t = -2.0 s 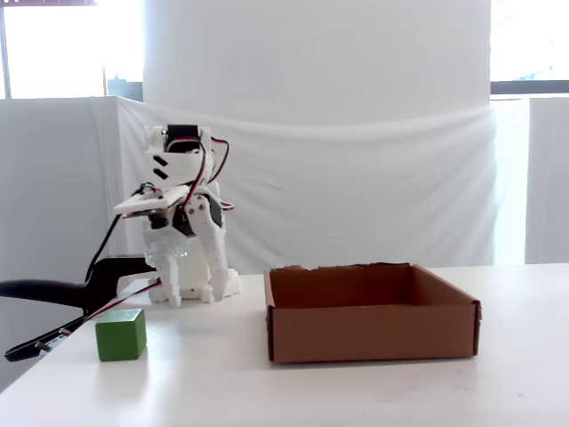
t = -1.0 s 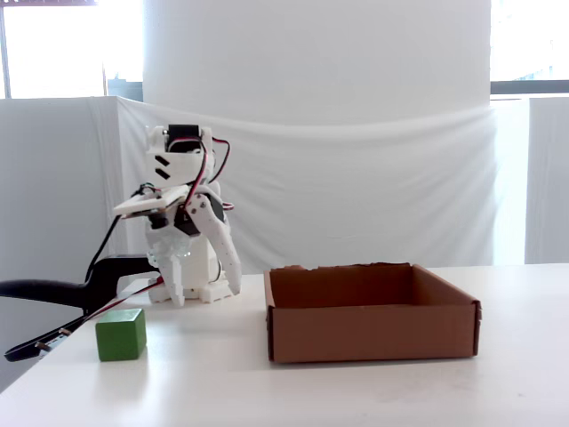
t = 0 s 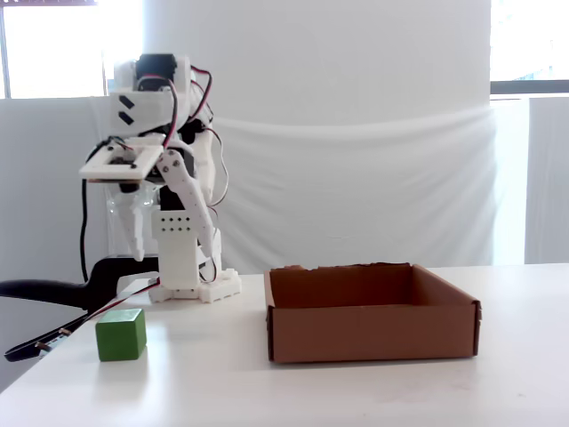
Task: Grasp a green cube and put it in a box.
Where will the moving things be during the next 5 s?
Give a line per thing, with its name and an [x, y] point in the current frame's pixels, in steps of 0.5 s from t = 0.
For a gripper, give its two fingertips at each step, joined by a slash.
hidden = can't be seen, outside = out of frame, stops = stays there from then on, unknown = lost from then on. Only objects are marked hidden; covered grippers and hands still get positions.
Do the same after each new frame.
green cube: [121, 334] [121, 334] [124, 334] [125, 334] [124, 334] [140, 312] [166, 275] [216, 285] [266, 296] [316, 306] [316, 306]
white robot gripper: [140, 260]/[209, 256] [85, 280]/[167, 287] [96, 313]/[174, 313] [101, 334]/[165, 334] [101, 339]/[153, 342] [118, 320]/[167, 322] [145, 287]/[194, 288] [196, 298]/[242, 297] [247, 308]/[290, 305] [298, 318]/[339, 313] [224, 261]/[285, 255]

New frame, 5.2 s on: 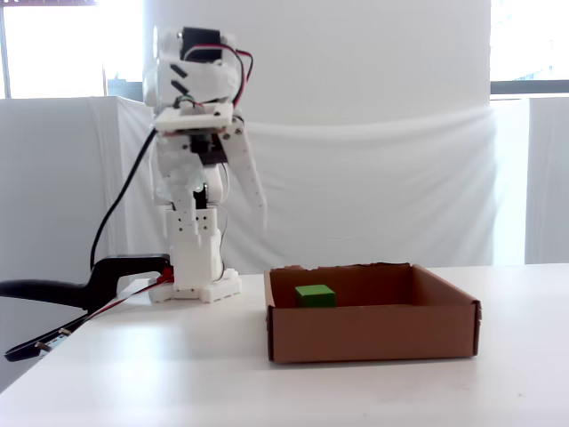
white robot gripper: [195, 238]/[264, 232] [159, 300]/[205, 301] [158, 312]/[202, 313] [155, 309]/[198, 308] stops

